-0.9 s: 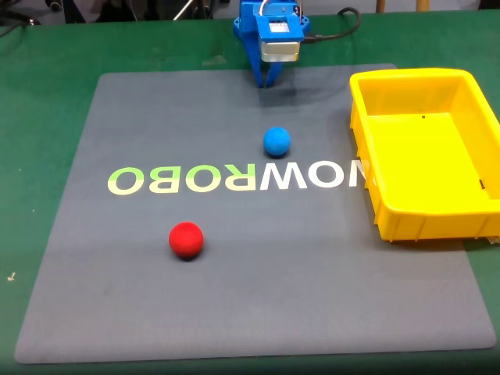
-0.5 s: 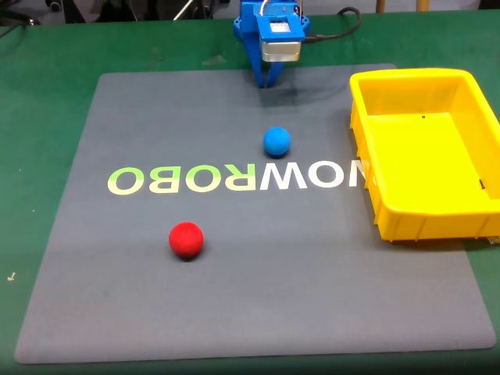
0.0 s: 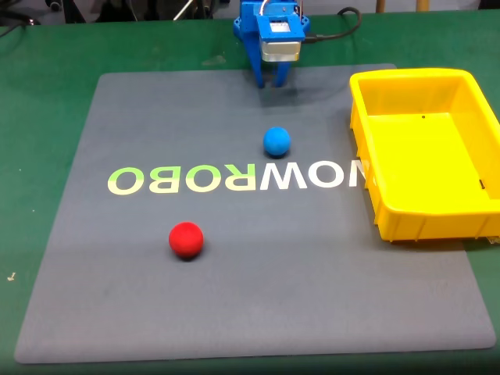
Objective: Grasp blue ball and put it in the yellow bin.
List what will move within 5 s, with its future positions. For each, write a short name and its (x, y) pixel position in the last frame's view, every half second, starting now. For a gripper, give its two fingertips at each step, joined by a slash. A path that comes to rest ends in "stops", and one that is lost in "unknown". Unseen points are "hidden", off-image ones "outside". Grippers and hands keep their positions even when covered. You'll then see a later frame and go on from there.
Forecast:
blue ball: (277, 141) (277, 141) (277, 141) (276, 140) (275, 138) (299, 124) (362, 94) (425, 63) (440, 131) (453, 130) (453, 130)
blue robot gripper: (261, 86)/(278, 85) (256, 105)/(284, 103) (251, 124)/(290, 122) (251, 137)/(291, 135) (259, 143)/(287, 140) (289, 134)/(311, 130) (353, 105)/(374, 96) (416, 76)/(438, 63) (409, 76)/(452, 56) (304, 76)/(328, 73) (283, 84)/(296, 83)

